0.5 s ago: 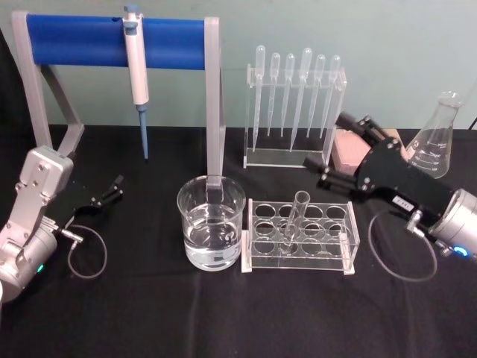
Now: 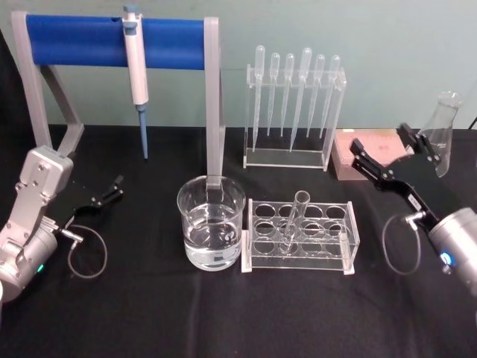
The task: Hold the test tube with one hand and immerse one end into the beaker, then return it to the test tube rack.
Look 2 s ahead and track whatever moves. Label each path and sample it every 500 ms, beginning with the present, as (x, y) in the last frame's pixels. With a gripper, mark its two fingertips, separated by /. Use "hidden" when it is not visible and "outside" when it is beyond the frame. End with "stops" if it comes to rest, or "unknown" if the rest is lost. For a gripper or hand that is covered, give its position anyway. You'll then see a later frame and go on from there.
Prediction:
robot's right gripper: (354, 148)/(400, 132) (362, 168)/(409, 157) stops

